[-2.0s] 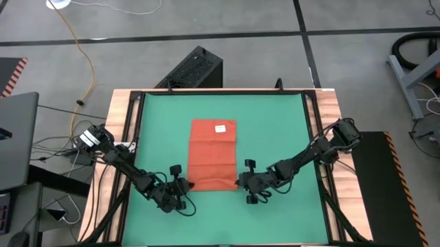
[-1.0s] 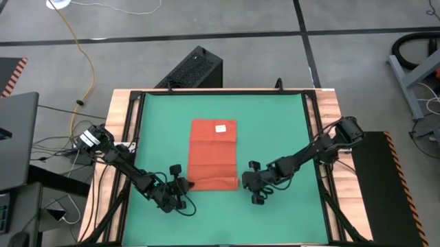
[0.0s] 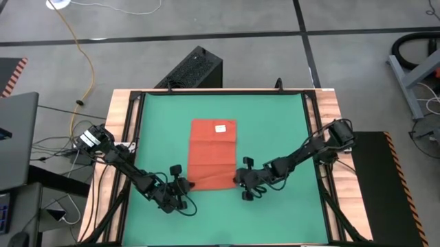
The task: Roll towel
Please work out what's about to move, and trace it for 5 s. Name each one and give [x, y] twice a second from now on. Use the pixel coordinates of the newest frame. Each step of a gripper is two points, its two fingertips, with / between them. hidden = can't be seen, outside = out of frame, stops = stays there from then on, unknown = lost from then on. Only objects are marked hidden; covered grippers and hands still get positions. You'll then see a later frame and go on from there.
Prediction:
robot's left gripper: [196, 184]/[196, 184] [207, 182]/[207, 182] [214, 181]/[214, 181] [213, 184]/[213, 184] [212, 184]/[212, 184] [212, 185]/[212, 185] [212, 185]/[212, 185] [214, 184]/[214, 184] [212, 184]/[212, 184] stops
robot's right gripper: [234, 182]/[234, 179] [236, 187]/[236, 184] [236, 188]/[236, 185] [236, 194]/[236, 190] [230, 198]/[228, 185] [235, 190]/[236, 178] [236, 184]/[236, 183] [236, 187]/[236, 186] [238, 185]/[239, 184] [240, 179]/[241, 178] [238, 175]/[238, 174]

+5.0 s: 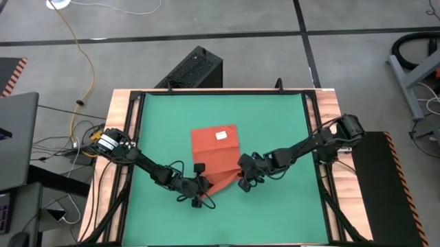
robot's left gripper: [213, 187]/[213, 187] [213, 187]/[213, 187] [213, 187]/[213, 187] [209, 186]/[209, 186] [200, 194]/[200, 194] [210, 194]/[210, 194] [204, 183]/[204, 183] stops

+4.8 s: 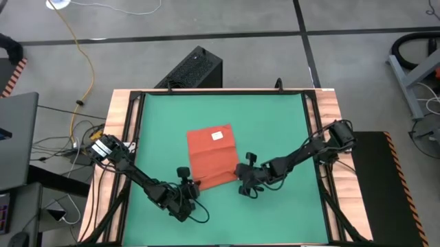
robot's left gripper: [201, 184]/[201, 184] [201, 184]/[201, 184] [200, 197]/[200, 198] [202, 183]/[201, 192] [199, 179]/[198, 185] [199, 182]/[199, 182] [200, 183]/[200, 183] [201, 184]/[201, 184] [202, 176]/[202, 176] [200, 180]/[200, 180] [199, 171]/[199, 171]
robot's right gripper: [236, 175]/[236, 174] [238, 177]/[238, 176] [237, 176]/[237, 176] [237, 177]/[238, 176] [237, 177]/[238, 176] [236, 177]/[236, 176] [233, 177]/[233, 176] [232, 177]/[232, 177] [234, 180]/[234, 179] [234, 181]/[234, 181] [233, 186]/[233, 186]

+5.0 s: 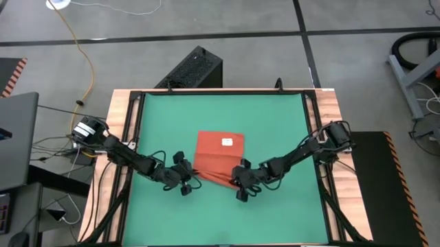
robot's left gripper: [199, 171]/[199, 171] [199, 170]/[199, 170] [199, 171]/[199, 171] [199, 172]/[199, 172] [199, 172]/[199, 172] [201, 175]/[201, 175] [201, 180]/[201, 180] [202, 181]/[202, 181] [204, 175]/[204, 175] [205, 173]/[205, 173] [203, 170]/[203, 170]
robot's right gripper: [233, 186]/[233, 186] [235, 188]/[235, 187] [232, 195]/[232, 191] [234, 197]/[235, 185] [235, 190]/[236, 179] [237, 185]/[237, 184] [240, 184]/[240, 183] [241, 183]/[242, 182] [243, 181]/[243, 180] [245, 177]/[245, 176] [246, 174]/[246, 173]

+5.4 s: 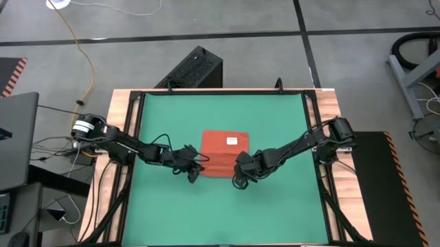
robot's left gripper: [202, 169]/[202, 169] [202, 169]/[202, 170] [199, 165]/[200, 168] [209, 173]/[209, 174] [210, 166]/[210, 166] [206, 165]/[206, 165] [205, 166]/[205, 166] [205, 167]/[205, 167] [207, 172]/[207, 172] [210, 167]/[210, 167] [215, 173]/[215, 173]
robot's right gripper: [246, 171]/[247, 171] [246, 172]/[247, 171] [246, 172]/[247, 172] [246, 173]/[246, 172] [245, 173]/[246, 172] [243, 172]/[245, 170] [242, 169]/[246, 163] [240, 170]/[242, 165] [244, 165]/[246, 162] [241, 168]/[242, 165] [240, 164]/[241, 162]

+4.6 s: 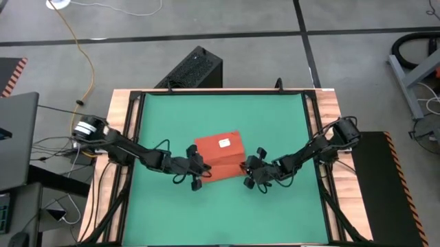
robot's left gripper: [212, 168]/[212, 168] [215, 173]/[215, 173] [213, 173]/[213, 173] [214, 178]/[214, 178] [216, 172]/[216, 172] [213, 174]/[213, 174] [213, 175]/[213, 175] [212, 178]/[212, 178] [213, 180]/[213, 180] [212, 174]/[212, 174] [211, 175]/[211, 175]
robot's right gripper: [241, 168]/[242, 165] [240, 164]/[241, 161] [239, 177]/[239, 172] [237, 170]/[237, 165] [236, 171]/[236, 166] [234, 176]/[233, 167] [236, 178]/[234, 168] [238, 172]/[237, 164] [239, 171]/[239, 170] [242, 178]/[242, 177] [243, 172]/[244, 172]

